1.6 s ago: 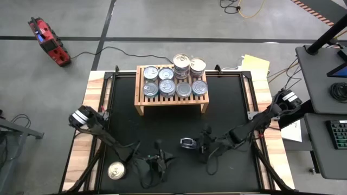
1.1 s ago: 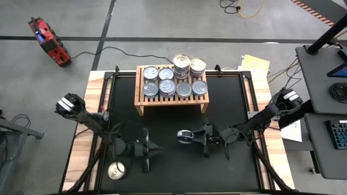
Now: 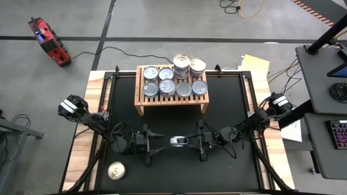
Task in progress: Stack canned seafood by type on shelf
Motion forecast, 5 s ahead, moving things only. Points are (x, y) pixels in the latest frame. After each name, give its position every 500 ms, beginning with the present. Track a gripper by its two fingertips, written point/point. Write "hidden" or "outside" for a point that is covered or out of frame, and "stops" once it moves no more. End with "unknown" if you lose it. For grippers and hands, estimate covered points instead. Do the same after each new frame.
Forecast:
silver can with blue label: (178, 141) (177, 145) (176, 144) (174, 139) (172, 135) (166, 134) (166, 135) (166, 136) (167, 123) (168, 105) (168, 92)
left gripper: (165, 135)/(166, 148) (171, 135)/(173, 151) (176, 139)/(177, 150) (174, 136)/(174, 143) (170, 134)/(171, 138) (164, 132)/(164, 135) (165, 133)/(164, 136) (165, 135)/(164, 138) (164, 133)/(164, 140) (163, 129)/(165, 143) (157, 124)/(163, 139)
right gripper: (181, 138)/(181, 146) (179, 141)/(180, 149) (179, 140)/(180, 148) (181, 135)/(182, 147) (182, 132)/(184, 145) (187, 142)/(186, 147) (173, 138)/(174, 141) (168, 136)/(169, 139) (169, 121)/(170, 125) (170, 102)/(171, 107) (171, 88)/(171, 94)

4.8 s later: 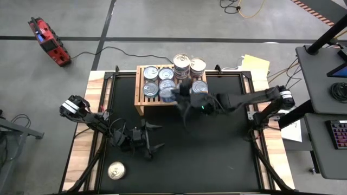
silver can with blue label: (168, 95) (168, 89) (168, 85) stops
left gripper: (163, 127)/(165, 144) (148, 119)/(159, 131) (142, 116)/(157, 126) stops
right gripper: (171, 91)/(171, 96) (171, 84)/(171, 91) (171, 80)/(171, 88) (169, 78)/(170, 86) (169, 78)/(170, 87) (169, 79)/(170, 87) (169, 79)/(170, 88) (169, 78)/(170, 89) (168, 78)/(169, 90) stops

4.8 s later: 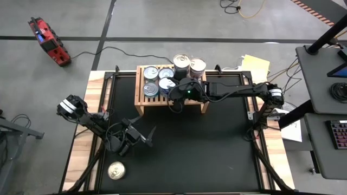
left gripper: (142, 116)/(156, 126) (142, 116)/(157, 126) (142, 116)/(157, 126) (154, 130)/(160, 145) (151, 145)/(151, 163) (135, 153)/(134, 172) (125, 157)/(123, 176) (117, 159)/(115, 178) (117, 161)/(117, 179) (118, 161)/(119, 178) (121, 160)/(123, 176)
right gripper: (168, 77)/(169, 91) (168, 76)/(168, 92) (170, 80)/(171, 94) (181, 100)/(180, 109) (188, 119)/(188, 124) (193, 133)/(193, 136) (194, 136)/(194, 138) stops

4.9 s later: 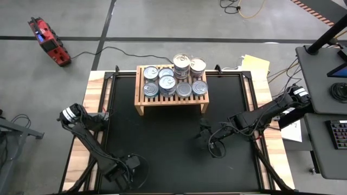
gold can with pink label: hidden hidden hidden hidden hidden (150, 153) (158, 152) (167, 149) (170, 148) stops
left gripper: (119, 161)/(121, 177) (126, 158)/(128, 174) (134, 153)/(139, 168) (142, 149)/(145, 165) (145, 147)/(149, 162) (139, 150)/(142, 164) (150, 150)/(152, 158) (160, 149)/(161, 153) (165, 149)/(165, 153) stops
right gripper: (194, 136)/(195, 139) (194, 136)/(195, 139) (197, 138)/(197, 140) (198, 138)/(198, 140) (198, 139)/(198, 141) (196, 140)/(196, 141) (196, 140)/(196, 141) (194, 141)/(195, 143) (191, 142)/(192, 147) (185, 144)/(187, 149) (180, 146)/(183, 147)

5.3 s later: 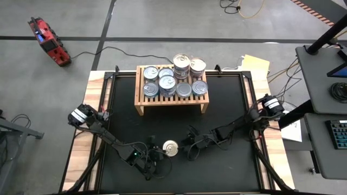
left gripper: (166, 150)/(166, 154) (166, 150)/(166, 154) (165, 151)/(165, 154) (165, 151)/(165, 153) (164, 152)/(165, 153) (164, 152)/(165, 153) (164, 153)/(166, 152) (162, 154)/(167, 151) (162, 154)/(167, 149) (160, 154)/(165, 148) (160, 160)/(162, 155)
right gripper: (177, 147)/(181, 146) (177, 148)/(181, 146) (177, 148)/(180, 146) (177, 148)/(180, 145) (177, 148)/(180, 145) (177, 147)/(180, 145) (175, 148)/(178, 145) (171, 151)/(174, 145) (166, 154)/(172, 146) (164, 154)/(169, 146) (169, 151)/(174, 144)

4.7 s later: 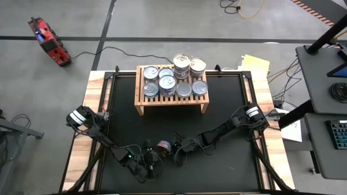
gold can with pink label: (163, 149) (172, 145) (177, 141) (179, 140) (179, 142) (180, 145) (178, 143) (176, 142) (172, 141) (170, 139) (168, 140)
left gripper: (160, 155)/(164, 147) (160, 163)/(160, 160) (166, 161)/(162, 156) (170, 156)/(166, 150) (173, 149)/(172, 142) (176, 144)/(175, 137) (176, 143)/(176, 135) (175, 143)/(175, 135) (172, 140)/(171, 134) (170, 137)/(167, 134) (168, 137)/(166, 137)
right gripper: (163, 154)/(169, 146) (173, 150)/(177, 142) (179, 146)/(182, 139) (182, 146)/(183, 138) (182, 147)/(183, 139) (183, 150)/(184, 141) (181, 149)/(182, 139) (179, 149)/(180, 137) (181, 146)/(181, 134) (182, 143)/(182, 133) (182, 146)/(183, 145)

